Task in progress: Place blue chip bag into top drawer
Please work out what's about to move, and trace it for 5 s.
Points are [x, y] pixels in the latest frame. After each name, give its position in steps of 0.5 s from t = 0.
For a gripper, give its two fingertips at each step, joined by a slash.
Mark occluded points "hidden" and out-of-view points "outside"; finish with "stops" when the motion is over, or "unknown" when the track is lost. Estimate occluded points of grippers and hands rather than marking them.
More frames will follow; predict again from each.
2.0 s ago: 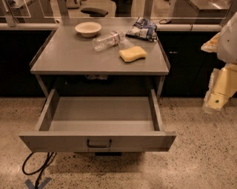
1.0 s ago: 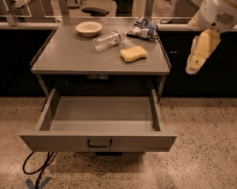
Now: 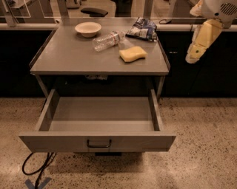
robot gripper with yellow fingers: [190, 61]/[191, 13] [175, 59]/[169, 19] [154, 55]/[148, 22] [156, 44]/[151, 14] [158, 34]/[155, 5] [161, 22]/[159, 0] [166, 9]/[164, 0] [169, 4]/[167, 0] outside outside outside

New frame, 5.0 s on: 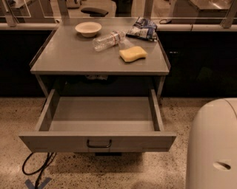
robot gripper with yellow fingers: outside [163, 15]/[162, 0] [146, 27]/[148, 2] [143, 33]/[146, 9] [139, 34]/[144, 11] [139, 33]/[144, 11] [137, 30]/[143, 9] [137, 26]/[143, 8] [136, 28]/[143, 11] [135, 30]/[142, 14] [136, 29]/[143, 15]

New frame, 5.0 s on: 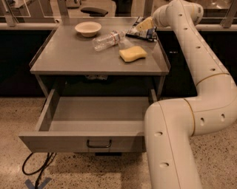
blue chip bag: [143, 30] [143, 30] [143, 30] [143, 30] [143, 30] [142, 30] [142, 30] [142, 28] [143, 28] [145, 25] [151, 15]
robot gripper with yellow fingers: [136, 29]/[143, 15] [135, 31]/[142, 16] [133, 37]/[140, 21] [133, 36]/[140, 22] [135, 35]/[140, 23] [136, 34]/[140, 25] [138, 32]/[141, 27] [140, 30]/[142, 27] [142, 28]/[143, 27] [145, 24]/[146, 22] [153, 12]/[153, 10]

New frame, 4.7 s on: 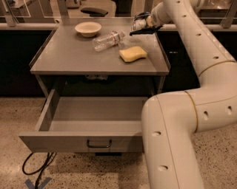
blue chip bag: [146, 24] [154, 10] hidden hidden hidden [200, 1] [190, 18] [179, 39] [179, 51] [179, 63] [176, 78]
robot gripper with yellow fingers: [146, 22]/[147, 20] [156, 7]/[157, 5] outside outside outside outside outside [186, 38]/[186, 35] [186, 51]/[186, 48] [185, 63]/[186, 60] [182, 78]/[182, 75]

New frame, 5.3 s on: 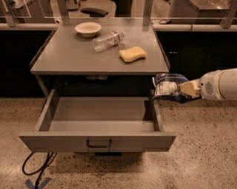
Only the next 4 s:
blue chip bag: [173, 88] [169, 90] [154, 105] [141, 120] [136, 125] [132, 118] [131, 109] stops
robot gripper with yellow fingers: [179, 88]/[179, 86] [175, 91]/[175, 88] [160, 104]/[160, 101] [146, 117]/[146, 114] [139, 123]/[139, 120] [136, 115]/[136, 112] [134, 106]/[134, 103] stops

